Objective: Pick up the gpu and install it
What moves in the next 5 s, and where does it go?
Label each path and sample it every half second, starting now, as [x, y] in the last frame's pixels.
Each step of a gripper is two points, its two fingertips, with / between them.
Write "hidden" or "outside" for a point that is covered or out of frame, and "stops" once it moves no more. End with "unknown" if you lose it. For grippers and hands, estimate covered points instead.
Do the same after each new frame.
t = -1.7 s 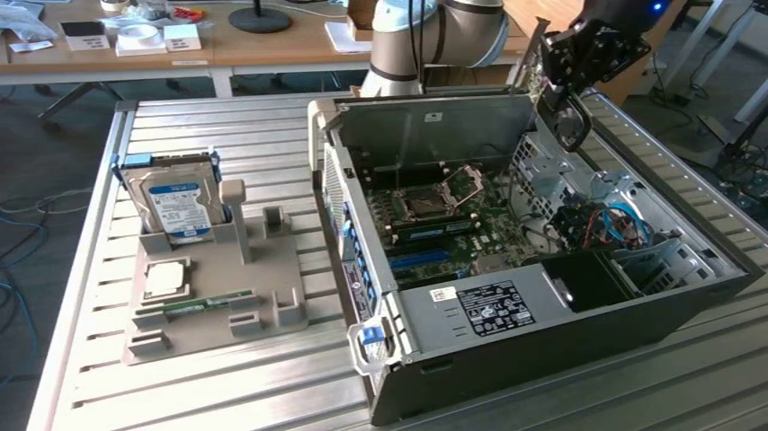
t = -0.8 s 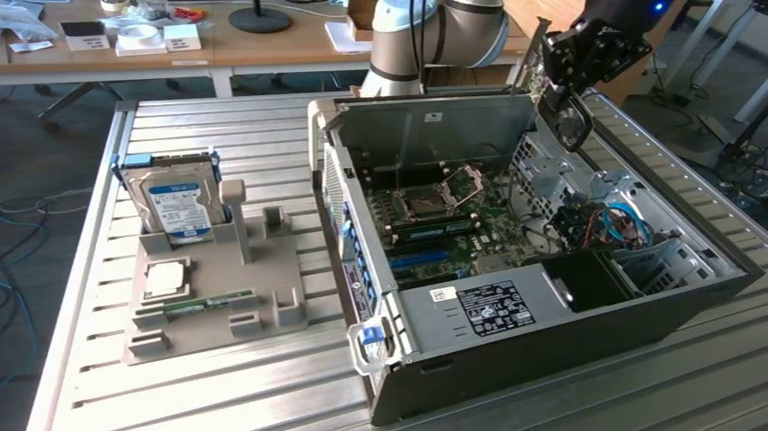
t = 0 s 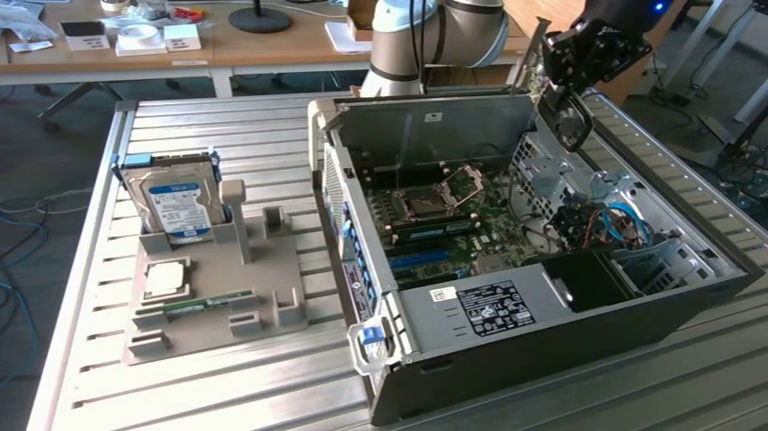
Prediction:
gripper: [566, 101]/[554, 101] [566, 101]/[554, 102] [569, 105]/[557, 106] [571, 108]/[559, 109] [570, 110]/[559, 111] [569, 112]/[557, 114] stops

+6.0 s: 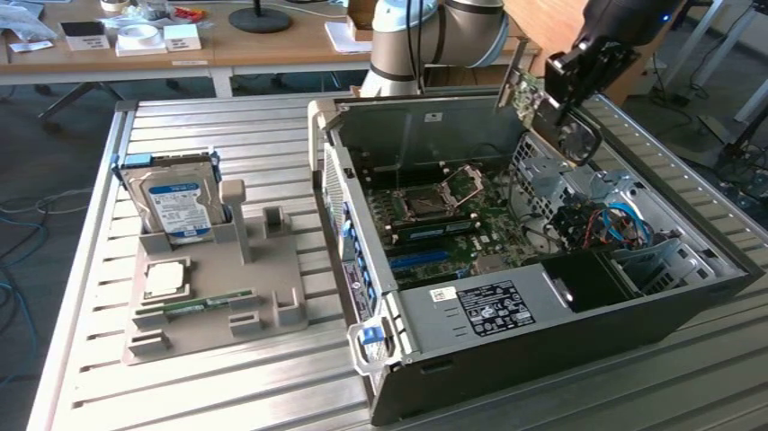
graphics card: [552, 116] [549, 117] [547, 118] [545, 119] [542, 119] [539, 120] [538, 121] [536, 122] stops
gripper: [562, 115]/[552, 118] [560, 116]/[551, 119] [558, 116]/[550, 120] [555, 116]/[549, 121] [554, 117]/[548, 122] [552, 117]/[548, 123] [551, 118]/[547, 124] stops

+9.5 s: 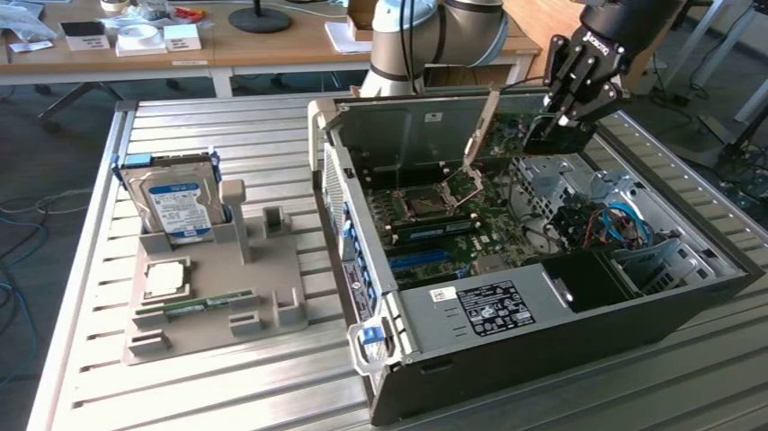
graphics card: [530, 133] [532, 134] [529, 136] [526, 140] [522, 144] [518, 147] [515, 150] [514, 151] stops
gripper: [544, 127]/[551, 136] [544, 128]/[551, 136] [543, 129]/[551, 137] [538, 134]/[544, 142] [531, 139]/[538, 148] [530, 141]/[536, 149] [527, 144]/[534, 153] stops

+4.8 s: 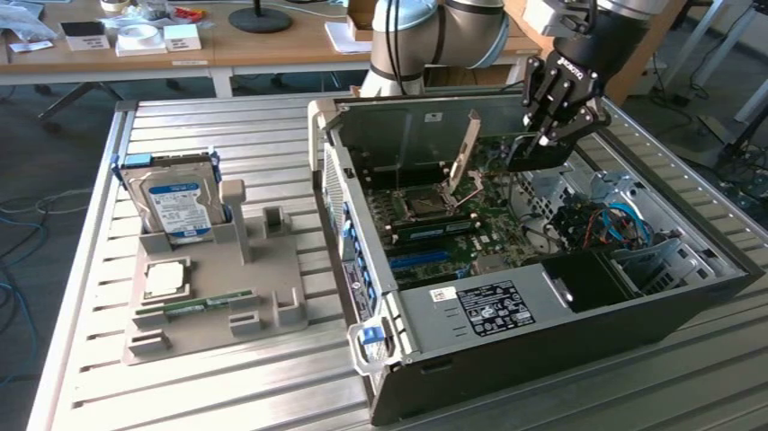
graphics card: [512, 153] [509, 158] [506, 162] [503, 166] [499, 169] [494, 172] [490, 176] stops
gripper: [526, 146]/[532, 155] [524, 150]/[530, 159] [520, 155]/[526, 163] [516, 159]/[522, 168] [511, 162]/[517, 171] [506, 165]/[512, 174] [502, 169]/[508, 178] stops

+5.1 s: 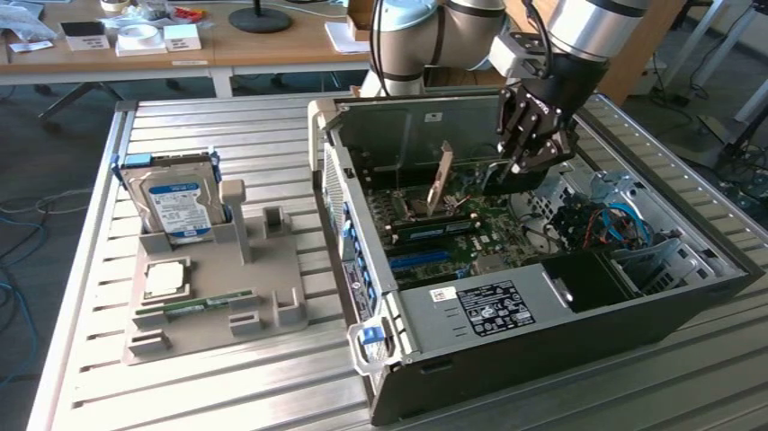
graphics card: [488, 177] [486, 178] [484, 178] [484, 178] [482, 179] [480, 180] [478, 180] stops
gripper: [501, 172]/[507, 180] [500, 172]/[506, 181] [497, 173]/[503, 182] [496, 173]/[502, 182] [495, 173]/[501, 182] [492, 173]/[498, 182] [492, 173]/[498, 182] [489, 174]/[495, 183] stops

